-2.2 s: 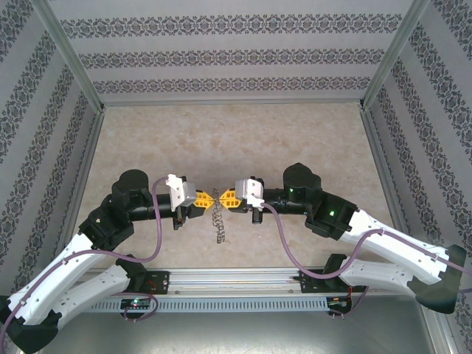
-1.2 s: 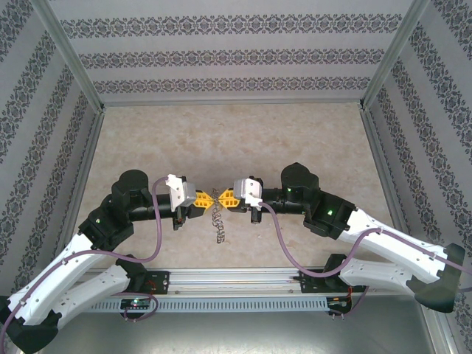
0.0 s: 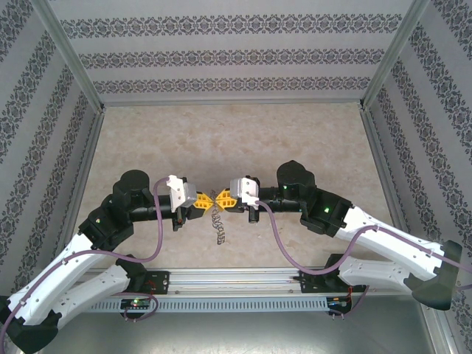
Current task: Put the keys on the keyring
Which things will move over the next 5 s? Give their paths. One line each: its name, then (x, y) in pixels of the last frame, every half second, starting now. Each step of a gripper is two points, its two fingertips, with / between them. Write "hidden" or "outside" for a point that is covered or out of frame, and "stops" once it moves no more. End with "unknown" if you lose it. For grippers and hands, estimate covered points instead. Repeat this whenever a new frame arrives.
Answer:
robot's right gripper: (217, 202)/(217, 201) (216, 202)/(216, 201) (218, 202)/(218, 201) (218, 202)/(218, 202) (220, 206)/(220, 205) (221, 210)/(221, 203) (226, 207)/(226, 197) (221, 206)/(221, 197) (218, 207)/(218, 200) (219, 203)/(219, 202) (222, 201)/(222, 201)

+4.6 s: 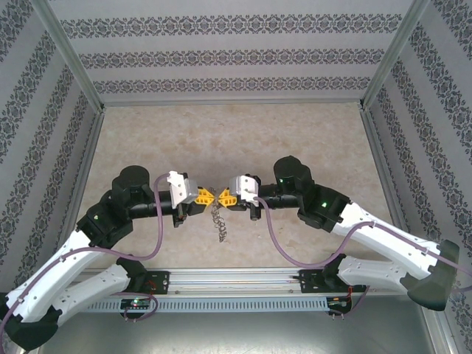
robot's left gripper: (214, 199)/(214, 200) (219, 200)/(219, 200) (219, 203)/(219, 204) (219, 204)/(219, 204) (220, 203)/(220, 204) (220, 204)/(220, 204) (220, 204)/(220, 205) (217, 197)/(219, 206) (222, 201)/(223, 205) (223, 204)/(223, 205) (221, 209)/(221, 210)
robot's right gripper: (219, 201)/(219, 200) (223, 202)/(223, 202) (224, 205)/(224, 198) (225, 207)/(225, 200) (226, 210)/(226, 202) (225, 210)/(225, 201) (223, 206)/(223, 206) (224, 199)/(224, 199) (227, 205)/(227, 205) (227, 207)/(227, 207) (226, 212)/(226, 202)

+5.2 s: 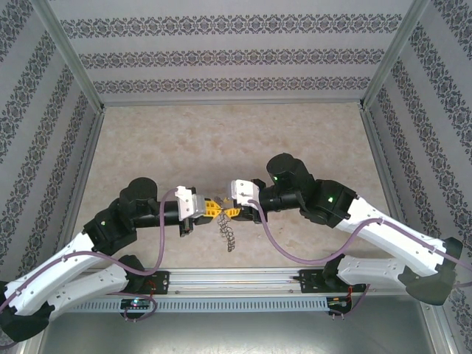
metal disc with keyrings: (225, 223) (224, 220) (224, 218) (225, 220) (228, 222) (228, 221) (229, 220) (230, 216) stops
robot's left gripper: (221, 210)/(221, 211) (223, 206)/(224, 207) (224, 204)/(224, 205) (225, 208)/(225, 209) (225, 207)/(226, 207) (225, 201)/(225, 202) (227, 207)/(228, 208) (229, 205)/(229, 206) (226, 198)/(227, 200) (226, 204)/(226, 205) (229, 204)/(229, 205)
robot's right gripper: (225, 212)/(225, 203) (227, 207)/(227, 207) (227, 205)/(227, 205) (226, 211)/(226, 204) (228, 207)/(228, 206) (228, 201)/(228, 201) (229, 209)/(229, 201) (231, 206)/(231, 206) (230, 200)/(231, 200) (230, 209)/(231, 202) (231, 207)/(232, 205)

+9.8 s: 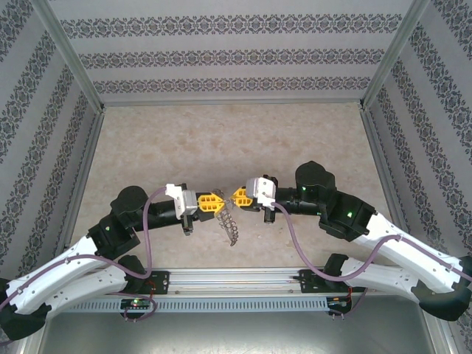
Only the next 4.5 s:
metal disc with keyrings: (226, 218) (226, 214) (228, 179) (222, 146) (217, 146) (221, 158) (227, 173) stops
robot's left gripper: (224, 203)/(225, 204) (226, 198)/(227, 202) (207, 182)/(221, 200) (194, 180)/(217, 200) (187, 179)/(212, 198) (184, 177)/(210, 196) (184, 177)/(209, 196) (193, 177)/(218, 193) (148, 160)/(176, 160) (128, 164)/(155, 160)
robot's right gripper: (233, 199)/(233, 198) (232, 196)/(232, 195) (238, 162)/(238, 161) (222, 131)/(223, 131) (217, 141)/(218, 141) (228, 171)/(228, 170) (237, 188)/(239, 187) (251, 168)/(273, 155) (301, 168)/(327, 166) (301, 167)/(325, 165)

